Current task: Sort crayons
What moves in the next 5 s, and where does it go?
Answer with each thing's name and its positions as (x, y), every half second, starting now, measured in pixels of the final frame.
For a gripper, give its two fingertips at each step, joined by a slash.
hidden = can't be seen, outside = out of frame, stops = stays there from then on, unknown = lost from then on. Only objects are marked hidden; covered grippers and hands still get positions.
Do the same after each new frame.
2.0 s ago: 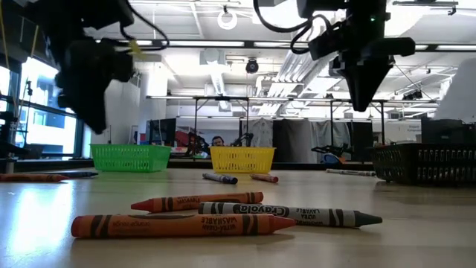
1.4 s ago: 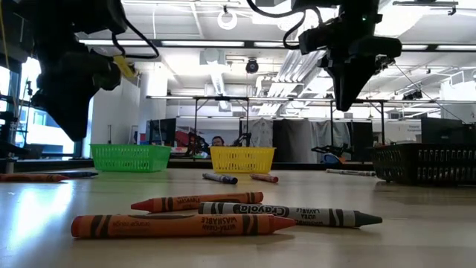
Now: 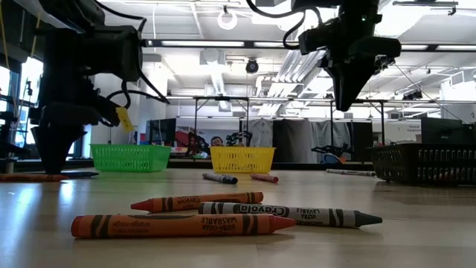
dark blue crayon: (72, 175) (109, 141) (140, 116) (134, 131) (132, 141) hidden hidden hidden hidden hidden hidden
robot's left gripper: (48, 180)/(48, 180) (106, 139)/(106, 139) (138, 114)/(138, 114) (130, 135)/(130, 135) (130, 140)/(131, 140) (131, 139)/(134, 140) (170, 130)/(172, 130) (192, 115)/(190, 115) (205, 145)/(203, 146) (207, 167)/(202, 169) (207, 174)/(201, 176)
robot's right gripper: (344, 110)/(341, 110) (345, 110)/(342, 110) (344, 110)/(341, 110) (346, 110)/(343, 110) (343, 112)/(341, 111) (343, 112)/(340, 112) (343, 112)/(340, 112) (344, 112)/(342, 112) (384, 128)/(381, 127) (398, 140)/(394, 139) (394, 140)/(391, 140)

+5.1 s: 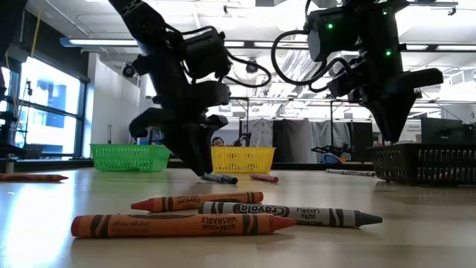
gray crayon: (214, 178) (209, 178) (205, 162) (215, 131) (236, 121) (238, 122) (240, 118) hidden hidden hidden hidden
purple crayon: (223, 178) (243, 178) (252, 177) (257, 176) (262, 176) (267, 175) (270, 175) stops
red crayon: (264, 178) (268, 178) (277, 178) (286, 178) (295, 177) (302, 177) (309, 176) (315, 176) stops
robot's left gripper: (206, 176)/(199, 178) (197, 189)/(192, 190) (183, 174)/(183, 174) (228, 116)/(228, 116) (231, 125)/(231, 125) (233, 125)/(233, 125) (238, 116)/(239, 117) (238, 107)/(240, 108) (211, 107)/(212, 106) (184, 108)/(185, 109) (183, 107)/(184, 109)
robot's right gripper: (394, 140)/(390, 140) (394, 140)/(390, 140) (394, 140)/(390, 140) (391, 141)/(387, 140) (388, 141)/(384, 140) (374, 142)/(371, 142) (374, 142)/(370, 142) (371, 142)/(367, 142) (333, 142)/(332, 142) (313, 147)/(316, 146) (316, 158)/(319, 158)

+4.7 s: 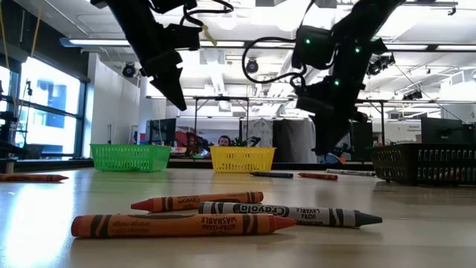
red crayon: (317, 176) (317, 176) (320, 162) (325, 137) (327, 122) hidden hidden hidden hidden hidden hidden
robot's left gripper: (183, 107)/(184, 109) (183, 107)/(184, 109) (183, 107)/(185, 109) (184, 107)/(185, 108) (186, 106)/(187, 107) (190, 104)/(193, 104) (194, 102)/(197, 102) (198, 99)/(201, 99) (198, 99)/(201, 99) (186, 109)/(188, 108) (82, 122)/(79, 121)
robot's right gripper: (319, 155)/(322, 155) (317, 171)/(320, 171) (318, 184)/(321, 184) (312, 157)/(312, 157) (352, 115)/(352, 115) (407, 112)/(407, 112) (439, 128)/(439, 128) (453, 149)/(454, 149) (446, 149)/(448, 149) (437, 147)/(439, 147) (399, 134)/(401, 137)

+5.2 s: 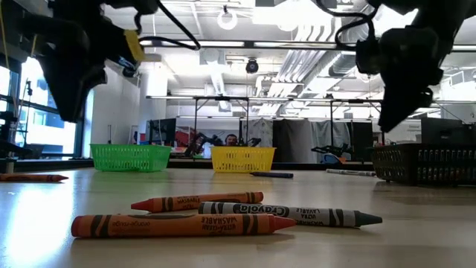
red-orange crayon: (31, 178) (31, 178) (31, 178) (31, 178) (32, 178) (42, 173) (83, 150) (142, 106) (201, 62) (260, 17) (264, 13)
robot's left gripper: (72, 121)/(68, 120) (13, 154)/(5, 156) (25, 169)/(17, 172) (41, 172)/(30, 175) (32, 188)/(23, 190) (34, 185)/(34, 185) (98, 148)/(98, 148) (224, 49)/(224, 49) (246, 5)/(246, 5) (264, 3)/(264, 3) outside
robot's right gripper: (381, 125)/(383, 130) (370, 122)/(372, 126) (368, 121)/(370, 126) (367, 121)/(369, 125) (367, 121)/(369, 125) (369, 121)/(370, 124) (368, 121)/(368, 124) (304, 66)/(308, 70) (275, 44)/(277, 49) (264, 21)/(266, 27) (263, 10)/(264, 17)

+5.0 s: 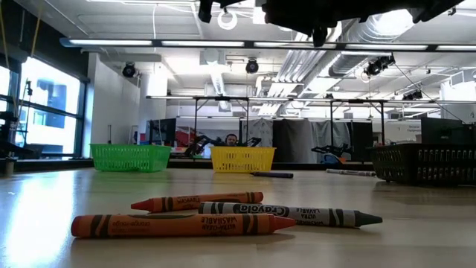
red-orange crayon: (264, 13) (290, 34) (317, 56) (332, 69) hidden hidden hidden hidden hidden hidden hidden
robot's left gripper: outside outside (263, 4)/outside (257, 24)/(262, 19) (257, 24)/(262, 20) (257, 25)/(261, 21) (175, 83)/(177, 78) (5, 101)/(4, 95) outside outside outside
robot's right gripper: (263, 10)/(264, 17) (263, 11)/(263, 11) (280, 29)/(280, 29) (397, 119)/(397, 119) (434, 144)/(435, 144) (440, 152)/(442, 151) (411, 118)/(412, 120) (336, 54)/(335, 63) (324, 90)/(323, 95) (317, 93)/(316, 98) (317, 92)/(316, 96)

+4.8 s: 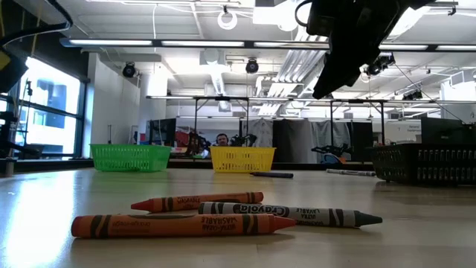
dark crayon: hidden hidden hidden (10, 158) (102, 109) (156, 47) (161, 18) (161, 16) (159, 32) (144, 64) (136, 102)
robot's left gripper: outside outside outside outside (119, 101)/(119, 101) (164, 37)/(164, 37) (166, 10)/(166, 10) (164, 8)/(164, 8) (162, 24)/(162, 24) (148, 61)/(148, 61) (139, 102)/(139, 102)
robot's right gripper: (318, 92)/(316, 97) (317, 91)/(315, 95) (317, 91)/(315, 95) (315, 90)/(313, 94) (317, 96)/(316, 99) (294, 93)/(296, 93) (289, 66)/(292, 65) (304, 71)/(307, 69) (298, 72)/(301, 71) (283, 84)/(285, 86) (275, 98)/(276, 100)

